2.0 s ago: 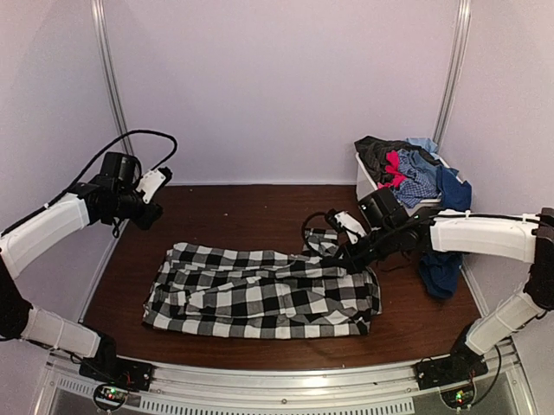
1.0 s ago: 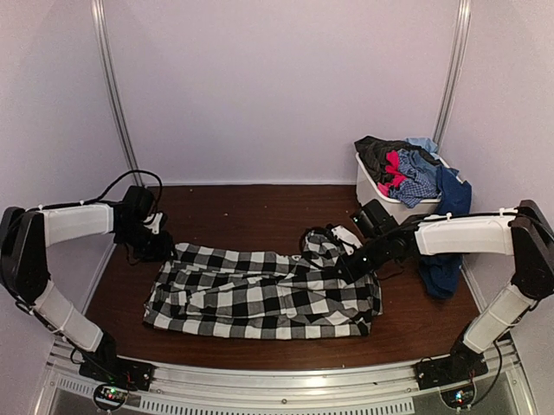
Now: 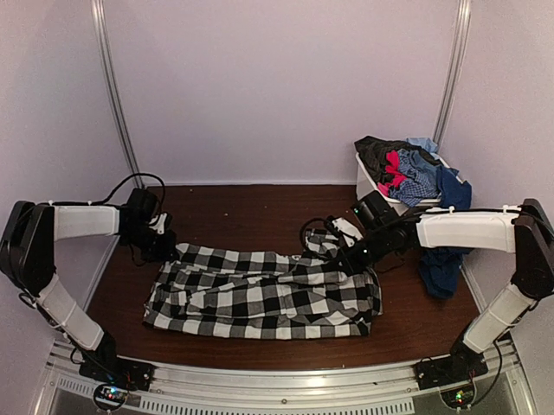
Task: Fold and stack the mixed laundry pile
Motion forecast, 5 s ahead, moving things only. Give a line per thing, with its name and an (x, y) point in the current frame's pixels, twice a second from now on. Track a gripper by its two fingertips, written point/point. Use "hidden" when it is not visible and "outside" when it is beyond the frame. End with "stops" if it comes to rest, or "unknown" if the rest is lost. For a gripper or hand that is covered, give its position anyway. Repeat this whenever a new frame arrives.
robot's left gripper: (178, 257)/(178, 257) (172, 258)/(172, 258) (169, 279)/(169, 279) (167, 280)/(167, 280) (167, 273)/(167, 273) (169, 302)/(173, 301) (157, 244)/(182, 238) (157, 241)/(184, 236) (153, 238)/(182, 234) (152, 236)/(180, 233) (150, 234)/(179, 231)
robot's right gripper: (334, 268)/(334, 268) (336, 260)/(336, 260) (336, 275)/(336, 274) (340, 268)/(340, 268) (345, 269)/(346, 269) (345, 293)/(348, 292) (333, 229)/(346, 226) (319, 238)/(332, 235) (318, 241)/(318, 241) (309, 229)/(324, 224) (310, 246)/(327, 239)

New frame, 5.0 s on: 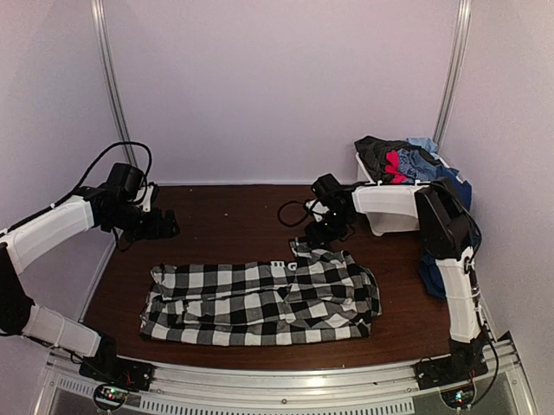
black and white checked shirt: (267, 300) (267, 300) (272, 288) (267, 296) (265, 300) (265, 301) (264, 302) (263, 302) (263, 303) (263, 303) (253, 289)
robot's left gripper: (150, 234)/(179, 231) (149, 230)/(178, 227) (152, 191)/(177, 197) (219, 207)/(231, 240) (259, 226)/(264, 256) (270, 249)/(270, 250) (267, 281)/(267, 281) (216, 256)/(216, 256) (189, 276)/(195, 277) (207, 259)/(223, 263) (202, 254)/(220, 255)
robot's right gripper: (309, 246)/(326, 239) (308, 240)/(309, 239) (294, 184)/(295, 184) (278, 242)/(278, 241) (276, 250)/(276, 249) (281, 253)/(281, 247) (305, 238)/(314, 216) (307, 240)/(320, 227) (297, 262)/(310, 254) (297, 276)/(309, 271) (293, 278)/(305, 274)

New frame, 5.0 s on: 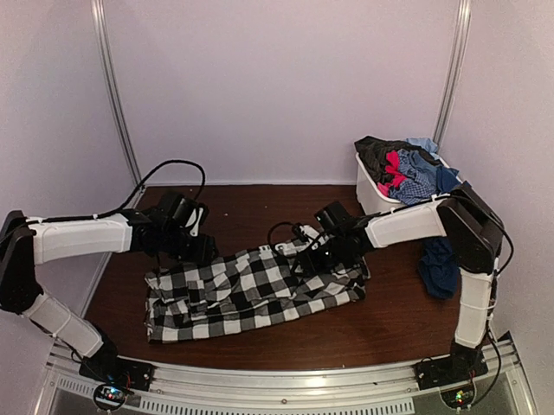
black and white checked shirt: (252, 288) (248, 280) (244, 272) (264, 272) (263, 272) (264, 270) (267, 265) stops
robot's left gripper: (200, 252)/(217, 254) (191, 252)/(206, 254) (195, 281)/(202, 282) (232, 302)/(240, 305) (236, 278)/(245, 279) (232, 313)/(239, 313) (241, 301)/(247, 303) (242, 322)/(249, 323) (215, 318)/(227, 320) (219, 327)/(232, 324) (230, 331)/(231, 331)
robot's right gripper: (293, 274)/(305, 270) (279, 226)/(293, 219) (289, 257)/(301, 254) (283, 228)/(295, 223) (287, 237)/(298, 234) (283, 290)/(290, 290) (286, 287)/(293, 286) (290, 322)/(294, 322) (311, 318)/(321, 318) (308, 317)/(317, 320) (308, 330)/(309, 330)

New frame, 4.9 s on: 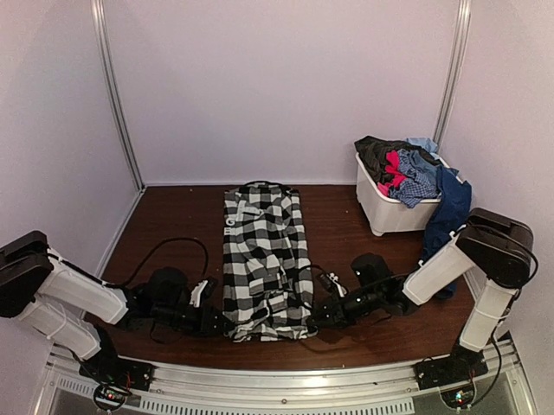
black and white checked shirt: (267, 265) (267, 271) (267, 247) (269, 231) (268, 228) (270, 266) stops
robot's left gripper: (229, 328)/(234, 327) (230, 322)/(230, 322) (232, 278)/(232, 278) (236, 226)/(236, 226) (236, 236)/(236, 235) (232, 280)/(233, 280) (220, 254)/(232, 250) (225, 261)/(237, 261) (248, 265)/(258, 263) (237, 257)/(248, 257) (249, 259)/(264, 260)
robot's right gripper: (306, 324)/(310, 325) (306, 327)/(306, 327) (301, 271)/(301, 271) (298, 211)/(298, 212) (296, 229)/(297, 229) (304, 279)/(305, 280) (315, 241)/(323, 245) (278, 280)/(285, 281) (285, 264)/(291, 267) (286, 256)/(290, 257) (271, 260)/(274, 261)

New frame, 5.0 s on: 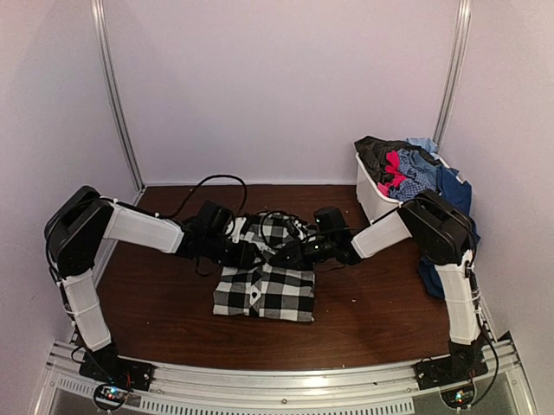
robot's left gripper: (249, 260)/(264, 261) (251, 260)/(257, 261) (261, 254)/(264, 254) (260, 264)/(271, 264) (248, 249)/(258, 253) (255, 287)/(264, 291) (262, 276)/(271, 285) (256, 293)/(266, 301) (230, 258)/(249, 277) (249, 296)/(256, 326) (260, 297)/(259, 321)
robot's right gripper: (271, 261)/(274, 263) (270, 260)/(272, 262) (272, 253)/(275, 255) (283, 221)/(286, 224) (253, 235)/(256, 238) (251, 267)/(253, 269) (259, 256)/(262, 259) (269, 297)/(272, 301) (273, 286)/(276, 290) (255, 259)/(260, 258) (258, 280)/(262, 279)

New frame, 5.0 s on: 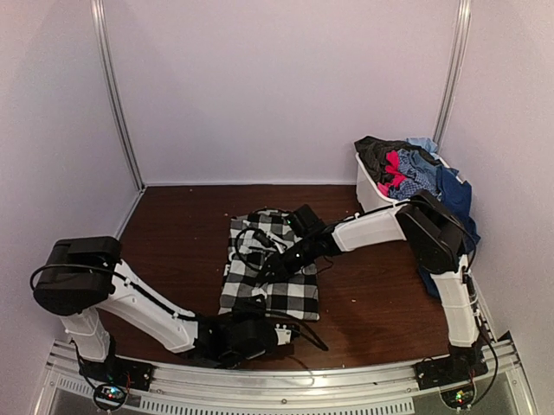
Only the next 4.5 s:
black and white checked shirt: (270, 267) (273, 276) (274, 294) (266, 302) (262, 314) (263, 315) (263, 313) (261, 310) (263, 308) (270, 311)
robot's left gripper: (261, 297)/(260, 320) (264, 304)/(264, 305) (257, 326)/(257, 329) (247, 327)/(246, 331) (244, 308)/(243, 312) (242, 314)/(241, 318) (240, 309)/(239, 313) (250, 283)/(249, 286) (258, 275)/(257, 278) (256, 293)/(255, 297)
robot's right gripper: (258, 280)/(262, 279) (257, 283)/(261, 281) (265, 258)/(270, 256) (265, 297)/(268, 295) (259, 339)/(261, 336) (262, 304)/(268, 299) (272, 273)/(279, 269) (267, 287)/(270, 286) stops

